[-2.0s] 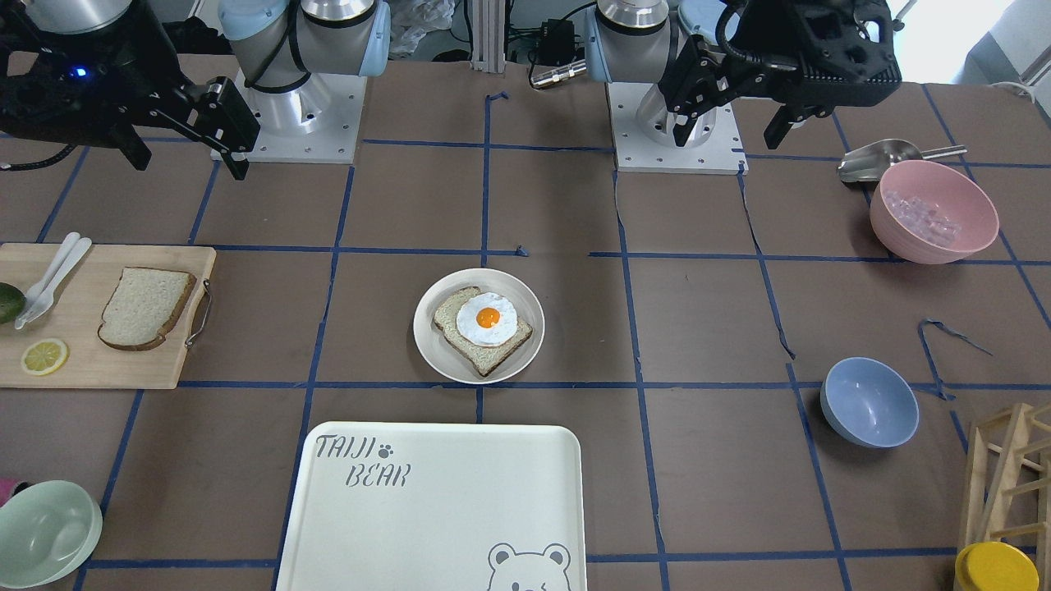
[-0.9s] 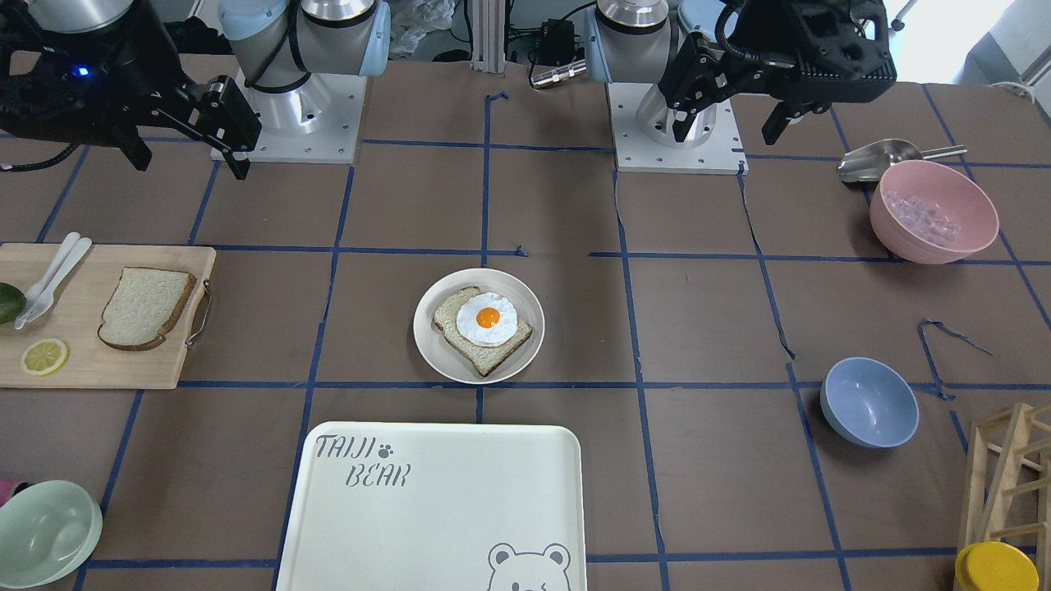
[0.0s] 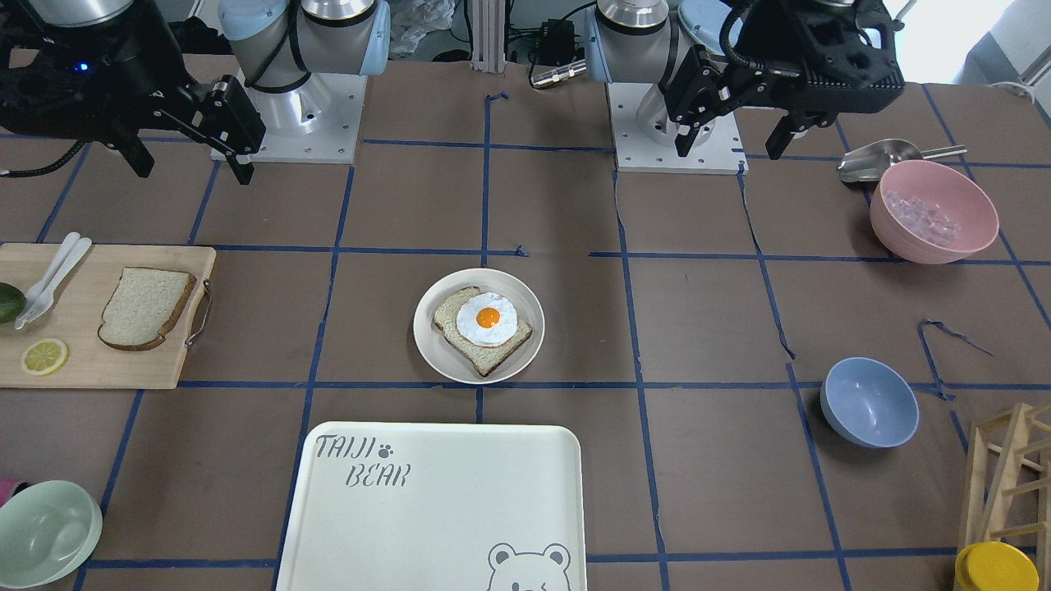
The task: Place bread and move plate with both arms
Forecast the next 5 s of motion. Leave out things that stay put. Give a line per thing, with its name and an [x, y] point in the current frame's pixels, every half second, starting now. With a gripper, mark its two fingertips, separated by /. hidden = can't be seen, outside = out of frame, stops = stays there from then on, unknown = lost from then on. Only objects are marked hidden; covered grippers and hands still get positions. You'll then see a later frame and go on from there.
robot's right gripper: [255, 178]/[162, 173] [265, 176]/[173, 171] [262, 177]/[170, 171] [236, 182]/[141, 170] [225, 223]/[139, 208] [182, 275]/[114, 254] [158, 326]/[107, 305] [155, 352]/[109, 332] [164, 356]/[123, 338] [164, 349]/[127, 332] [164, 343]/[136, 329]

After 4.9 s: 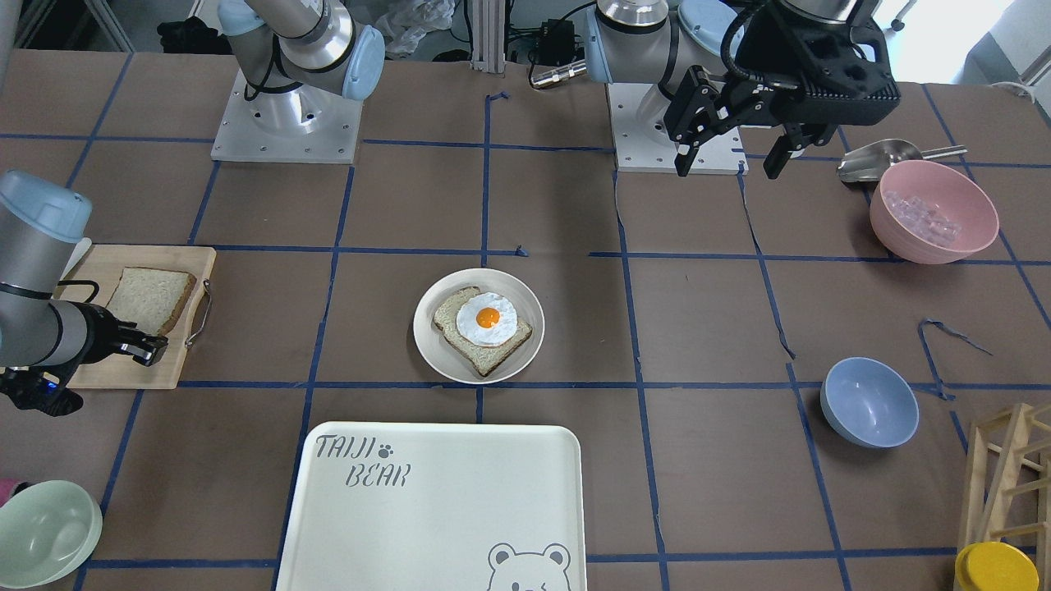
plain bread slice: [146, 307] [148, 302] [150, 297] [165, 292] [276, 290] [388, 287] [472, 289] [473, 301] [474, 313] stops
robot's left gripper: [766, 170]/[684, 169] [767, 170]/[685, 169] [767, 170]/[685, 169] [776, 176]/[692, 176] [790, 200]/[703, 200] [786, 205]/[699, 205] [782, 202]/[697, 201] stops
robot's right gripper: [164, 344]/[131, 329] [157, 337]/[151, 334] [151, 335]/[149, 334] [146, 313]/[144, 312] [205, 301]/[203, 300] [383, 301]/[381, 299] [474, 293]/[472, 291] [485, 293]/[484, 291] [489, 308]/[487, 306] [497, 323]/[464, 300] [439, 312]/[375, 290]

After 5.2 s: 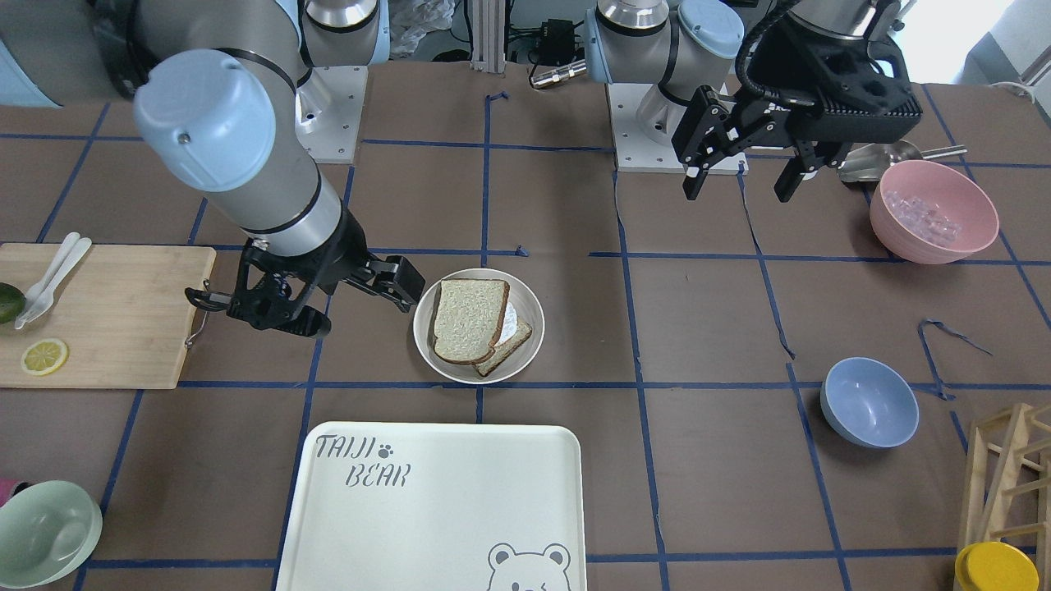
robot's left gripper: [778, 193]/[694, 192] [771, 187]/[689, 187] [772, 189]/[689, 188] [781, 205]/[696, 205] [780, 218]/[694, 218] [753, 250]/[672, 252] [650, 277]/[581, 286] [601, 285]/[541, 292] [589, 300]/[533, 305] [577, 309]/[522, 315] [573, 312]/[520, 318]
robot's right gripper: [406, 304]/[338, 288] [347, 281]/[266, 278] [338, 251]/[256, 250] [312, 256]/[229, 253] [279, 253]/[195, 252] [290, 238]/[207, 239] [301, 234]/[219, 236] stops

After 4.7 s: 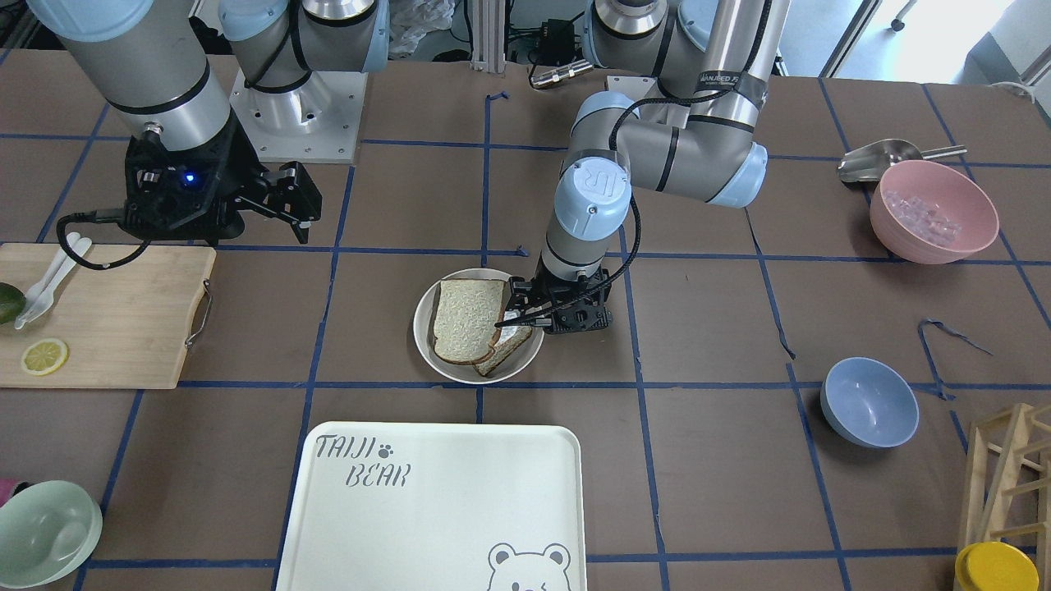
plain bread slice: [470, 320] [470, 320] [471, 320] [472, 320] [468, 327] [458, 341] [448, 354] [438, 395] [428, 449] [422, 485] [422, 486]
white round plate: [479, 325] [480, 325] [482, 326] [484, 326] [480, 334] [472, 346] [464, 359] [455, 399] [446, 454] [440, 490] [440, 491]
bread slice with fried egg: [483, 330] [483, 330] [485, 331] [487, 331] [484, 339] [476, 351] [469, 364] [460, 405] [451, 460] [445, 496] [445, 498]
robot's left gripper: [574, 311]/[520, 317] [571, 312]/[522, 318] [562, 315]/[528, 319] [551, 318]/[538, 320] [543, 322]/[541, 323] [535, 322]/[532, 322] [533, 339]/[531, 339] [528, 398]/[525, 399] [518, 466]/[516, 466] [516, 478]/[514, 478] [522, 481]/[507, 482]

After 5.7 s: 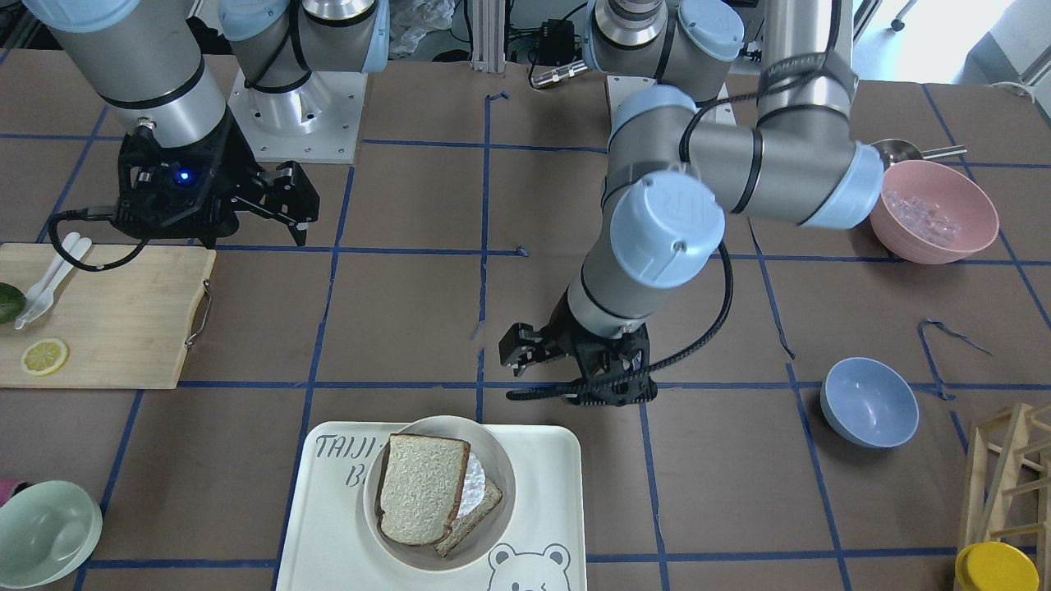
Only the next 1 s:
robot's left gripper: [589, 367]/[520, 371] [644, 228]/[568, 231] [684, 188]/[605, 189]

